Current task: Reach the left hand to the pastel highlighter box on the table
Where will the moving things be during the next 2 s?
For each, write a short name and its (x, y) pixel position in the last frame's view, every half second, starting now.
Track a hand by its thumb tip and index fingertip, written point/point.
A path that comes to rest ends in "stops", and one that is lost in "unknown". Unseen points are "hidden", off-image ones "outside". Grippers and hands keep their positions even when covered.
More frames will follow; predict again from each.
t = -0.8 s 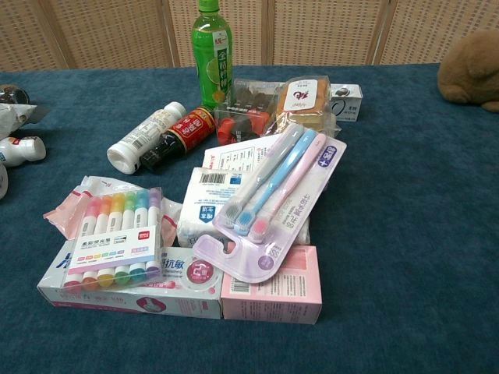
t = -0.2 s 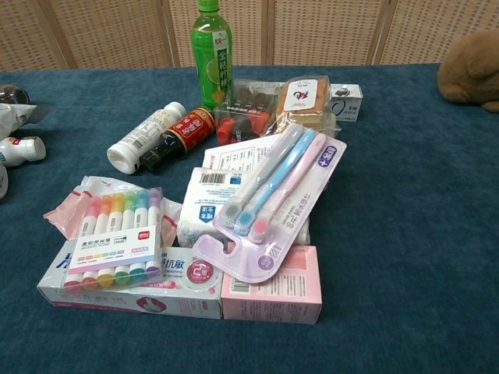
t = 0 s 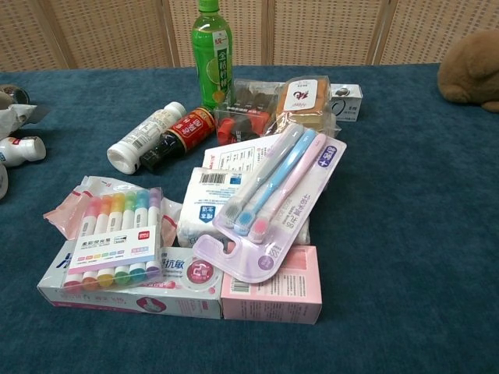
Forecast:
pastel highlighter box: (115, 240) (115, 240) (131, 237) (143, 227) (146, 164)
white and pink toothpaste box: (133, 280) (133, 280) (160, 286) (178, 286) (181, 286)
small pink carton: (271, 284) (271, 284) (301, 289) (318, 292) (321, 293)
lilac toothbrush three-pack: (274, 203) (274, 203) (274, 203) (282, 207) (284, 209)
white and blue tissue pack: (243, 210) (243, 210) (243, 210) (251, 213) (253, 213)
pink wet wipes pack: (115, 213) (115, 213) (117, 214) (127, 207) (129, 204)
five-fingered robot hand: outside (44, 228)/(110, 145) (85, 238)/(155, 159) (110, 228)/(170, 173) (104, 168)/(126, 132)

